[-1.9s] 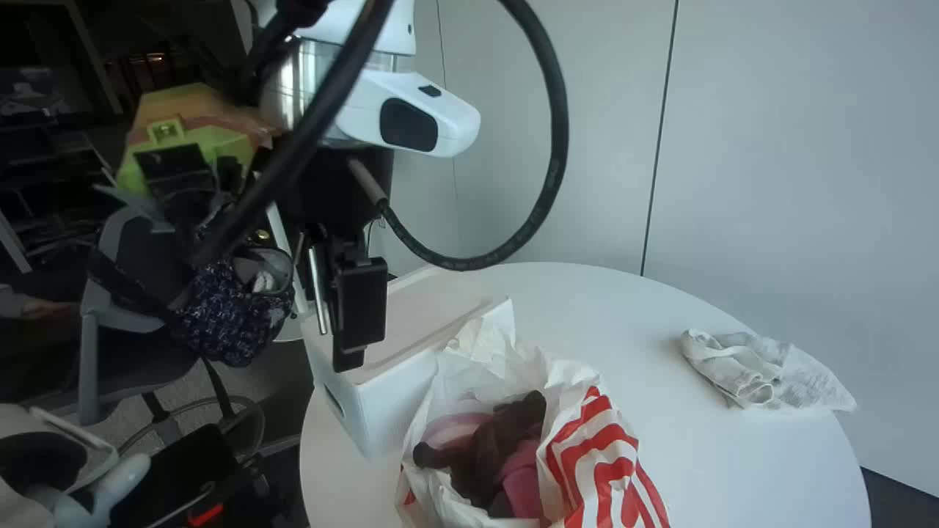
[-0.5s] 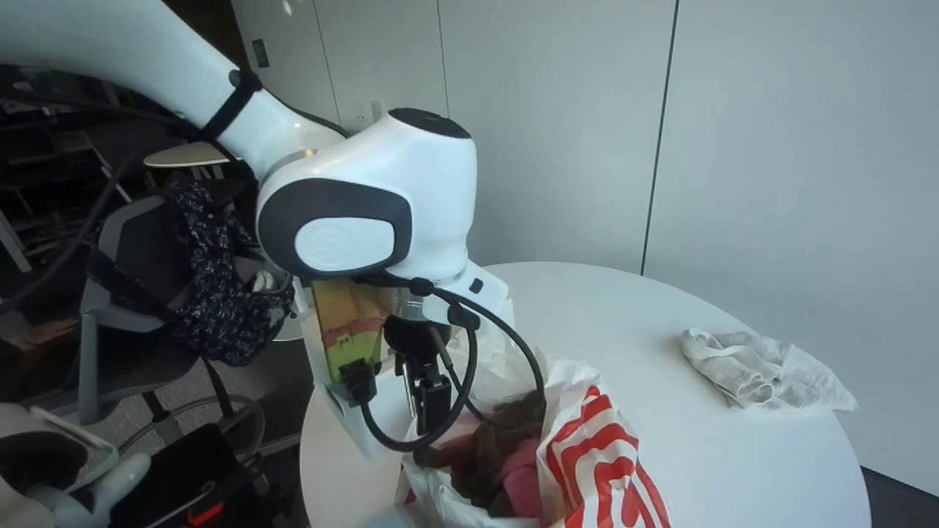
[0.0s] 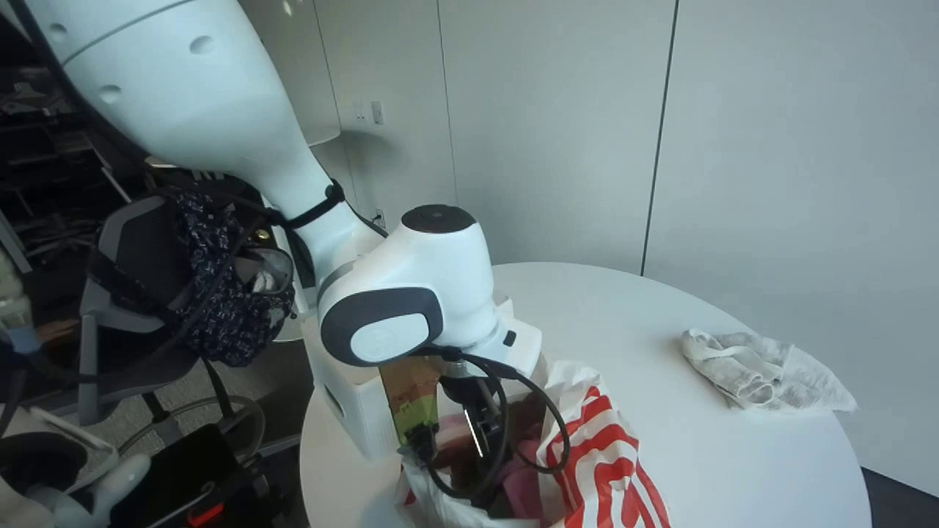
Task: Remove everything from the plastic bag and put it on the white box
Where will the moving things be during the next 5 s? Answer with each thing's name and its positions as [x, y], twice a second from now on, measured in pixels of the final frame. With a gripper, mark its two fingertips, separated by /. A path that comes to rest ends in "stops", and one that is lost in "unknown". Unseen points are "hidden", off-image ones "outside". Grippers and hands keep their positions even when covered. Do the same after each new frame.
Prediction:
brown plush animal: [486, 449] [486, 453] [491, 469] [469, 428] [442, 387] [389, 344] [352, 298] [343, 265] [386, 256] [442, 273] [449, 276]
pink cloth: [511, 475] [511, 481] [511, 487] [501, 472] [493, 460] [497, 466] stops
gripper: [497, 461]/[472, 412] [517, 499]/[499, 457] [529, 500]/[524, 485] [504, 485]/[502, 479] [448, 411]/[447, 405] [393, 346]/[392, 342] [356, 290]/[354, 285] [347, 251]/[343, 249] [392, 246]/[388, 245] [447, 263]/[436, 263] [480, 273]/[450, 273]

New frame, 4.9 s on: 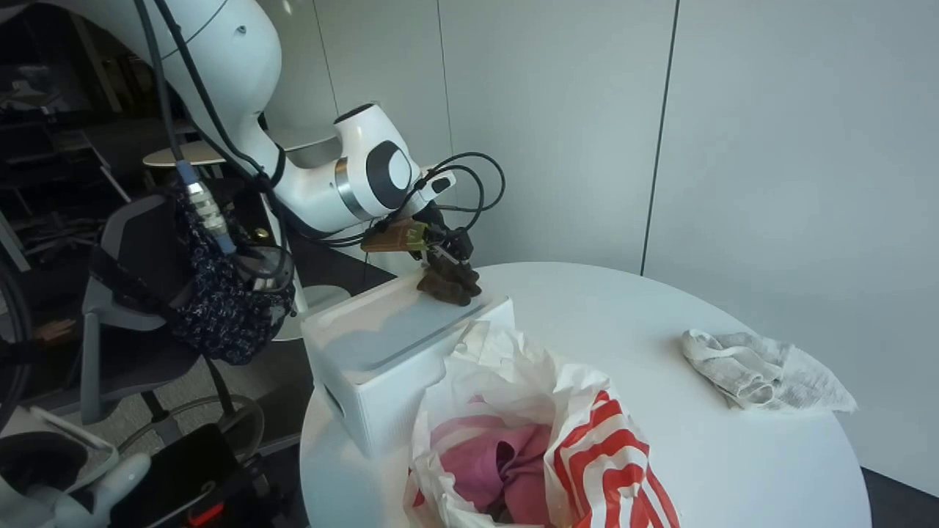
pink cloth: [499, 469] [499, 469] [499, 469] [499, 470] [500, 474] [499, 473] [450, 402] [399, 333] [348, 283] [349, 295] [351, 306]
gripper: [470, 269]/[445, 270] [507, 326]/[470, 315] [511, 449]/[483, 406] [510, 509]/[492, 458] [519, 496]/[510, 474] [511, 465]/[509, 459] [460, 405]/[458, 400] [396, 301]/[392, 297] [339, 258]/[335, 255] [326, 278]/[322, 276] [359, 293]/[346, 292]

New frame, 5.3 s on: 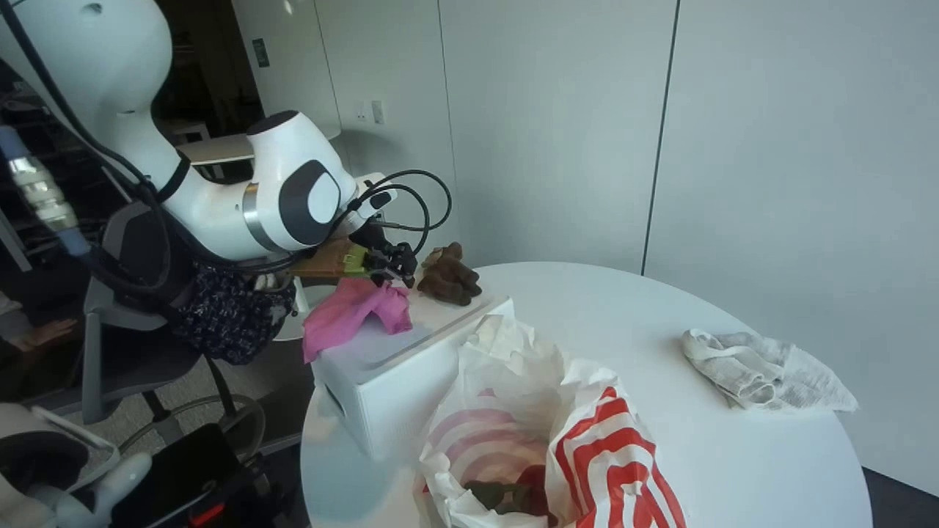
red plush radish with green leaves: [515, 491] [515, 491] [515, 491] [515, 491] [517, 495] [519, 493] [504, 457] [466, 391] [412, 325] [387, 290] [386, 278]
gripper: [411, 283]/[384, 282] [487, 323]/[449, 309] [509, 434]/[482, 394] [544, 490]/[533, 435] outside/[570, 495] outside/[579, 522] [551, 483]/[551, 476] [510, 394]/[508, 388] [460, 301]/[458, 296] [378, 249]/[375, 247] [357, 243]/[353, 242]

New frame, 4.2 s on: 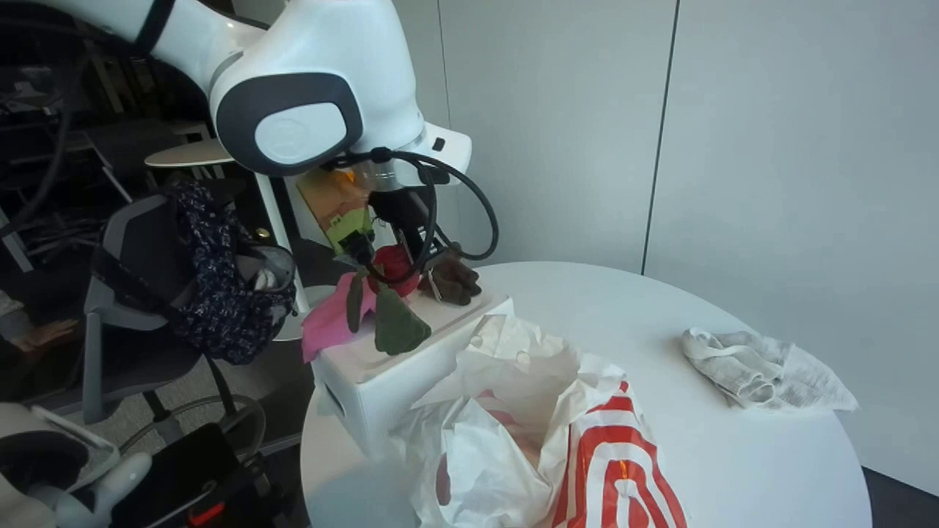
red plush radish with green leaves: [387, 298] [387, 286] [386, 274] [387, 271] [392, 288] [393, 295] [393, 295] hidden hidden [398, 295] [398, 295]
gripper: [430, 272]/[427, 268] [356, 243]/[352, 241] [378, 244]/[374, 243] [411, 247]/[406, 247] [422, 250]/[398, 243] [485, 260]/[453, 243] [483, 380]/[457, 342] [497, 441]/[473, 397] [566, 457]/[543, 412] [606, 475]/[589, 426] [629, 478]/[610, 429]

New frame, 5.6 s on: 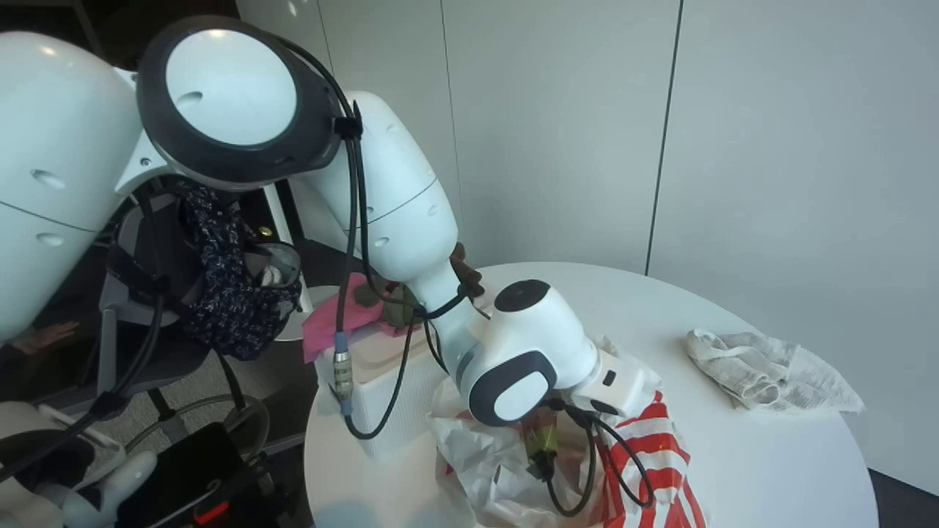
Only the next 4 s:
green pear: hidden hidden [515, 444] [435, 359] [377, 307] [384, 319] [390, 332] stops
gripper: [634, 475]/[618, 439] [602, 491]/[585, 458] [504, 443]/[488, 413] [436, 362]/[414, 335] [380, 306]/[355, 292] [384, 311]/[357, 304] [398, 315]/[361, 308] [405, 304]/[370, 294] [445, 300]/[418, 280]

